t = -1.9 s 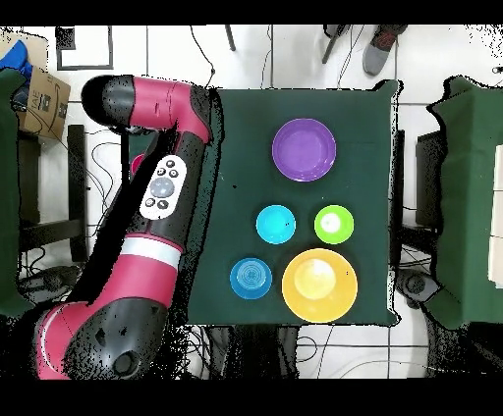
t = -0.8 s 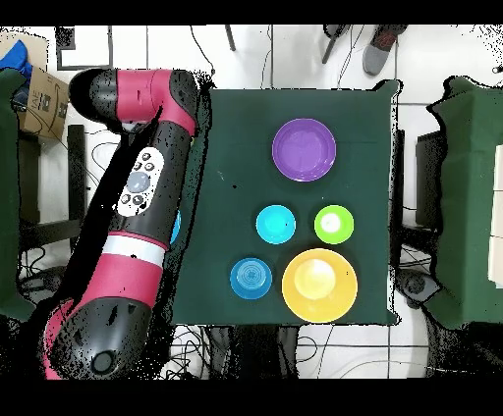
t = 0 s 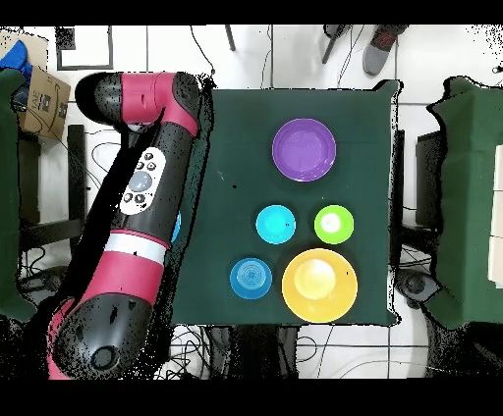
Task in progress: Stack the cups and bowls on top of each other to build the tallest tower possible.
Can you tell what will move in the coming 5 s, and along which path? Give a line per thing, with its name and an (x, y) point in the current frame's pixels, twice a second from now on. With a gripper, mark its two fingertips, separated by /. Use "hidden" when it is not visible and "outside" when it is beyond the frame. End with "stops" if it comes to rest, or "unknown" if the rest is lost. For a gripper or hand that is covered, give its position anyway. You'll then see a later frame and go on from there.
lime green cup: hidden hidden (185, 141) (185, 141) (185, 141) (185, 141) hidden hidden hidden (206, 143) (207, 143)
gripper: (183, 111)/(193, 122) (183, 108)/(193, 120) (180, 107)/(190, 119) (170, 105)/(181, 117) (163, 103)/(174, 115) (165, 105)/(176, 117) (176, 111)/(186, 123) (184, 123)/(194, 134) (184, 124)/(194, 135) (189, 127)/(195, 133) (197, 131)/(198, 131)

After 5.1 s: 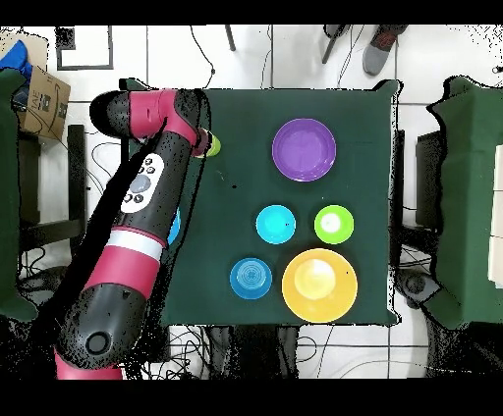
gripper: (197, 131)/(197, 131) (200, 135)/(200, 135) (217, 147)/(217, 147) (234, 153)/(234, 153) (236, 151)/(237, 151) (225, 149)/(225, 149) (220, 154)/(221, 155) (222, 158)/(222, 158) (226, 164)/(226, 164) (226, 170)/(226, 170) (225, 171)/(225, 171)

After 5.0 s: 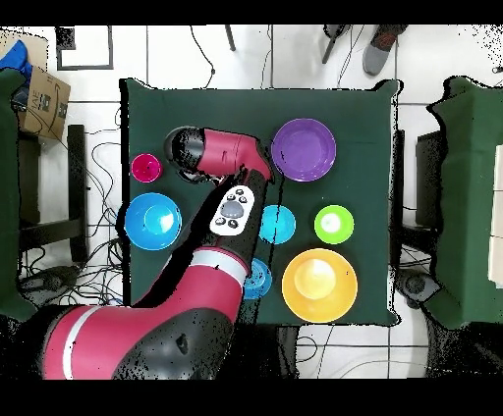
gripper: (225, 171)/(225, 171) (221, 168)/(226, 174) (217, 165)/(226, 176) (217, 161)/(225, 173) (213, 149)/(222, 161) (210, 142)/(220, 155) (206, 138)/(216, 152) (190, 139)/(200, 152) (175, 139)/(185, 152) (164, 131)/(174, 145) (154, 124)/(165, 138)

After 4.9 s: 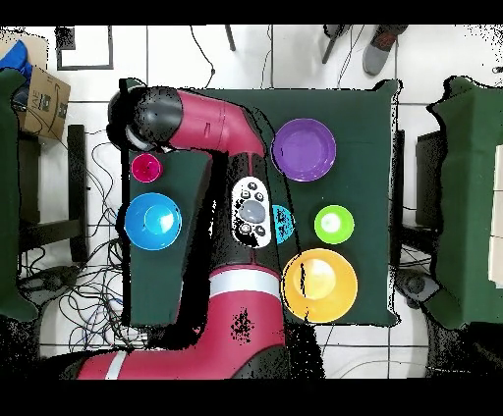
gripper: (155, 124)/(167, 139) (155, 129)/(167, 142) (161, 137)/(173, 150) (168, 148)/(180, 159) (167, 159)/(180, 169) (164, 167)/(176, 177) (158, 166)/(171, 176) (151, 158)/(165, 167) (144, 153)/(158, 163) (141, 156)/(155, 166) (143, 159)/(157, 169)

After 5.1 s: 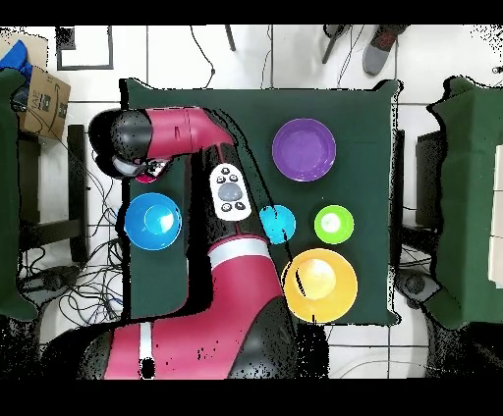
pink cup: (146, 168) (146, 168) hidden hidden hidden hidden hidden hidden hidden hidden (166, 165)
gripper: (144, 159)/(157, 169) (145, 163)/(158, 172) (150, 169)/(163, 178) (161, 177)/(173, 185) (165, 181)/(177, 189) (166, 181)/(178, 189) (175, 183)/(180, 186) (178, 180)/(178, 181) (175, 179)/(175, 179) (169, 176)/(169, 176) (159, 166)/(159, 166)

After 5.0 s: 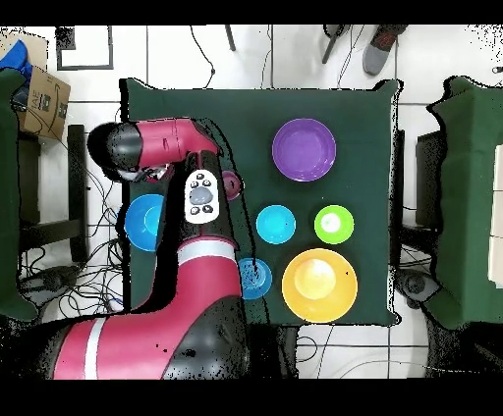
pink cup: (166, 165) (159, 155) (157, 147) (158, 145) (159, 144) hidden hidden (182, 133) (187, 133) hidden hidden
gripper: (157, 163)/(157, 163) (147, 147)/(147, 147) (144, 140)/(144, 140) (144, 140)/(144, 140) (163, 142)/(163, 142) (196, 146)/(196, 146) (226, 149)/(226, 149) (236, 150)/(236, 150) (230, 146)/(230, 146) (222, 135)/(222, 135) (223, 131)/(223, 131)

